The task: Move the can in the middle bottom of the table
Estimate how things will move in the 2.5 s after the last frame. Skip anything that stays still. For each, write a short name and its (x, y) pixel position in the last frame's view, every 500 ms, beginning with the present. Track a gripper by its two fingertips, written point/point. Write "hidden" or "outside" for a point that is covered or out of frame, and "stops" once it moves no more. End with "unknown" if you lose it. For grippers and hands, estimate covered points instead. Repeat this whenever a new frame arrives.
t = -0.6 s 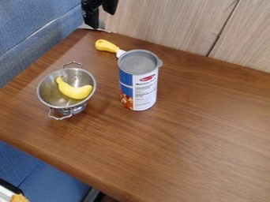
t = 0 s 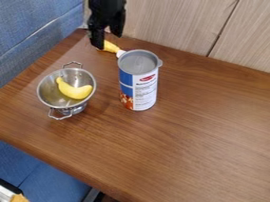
blue and white can: (138, 81) (138, 81) (139, 81) (146, 90) (146, 113) (145, 131)
black robot gripper: (100, 49)/(118, 37) (112, 55)/(133, 42) (119, 66)/(143, 54) (122, 82)/(150, 67) (119, 104)/(153, 90) (117, 121)/(156, 108)

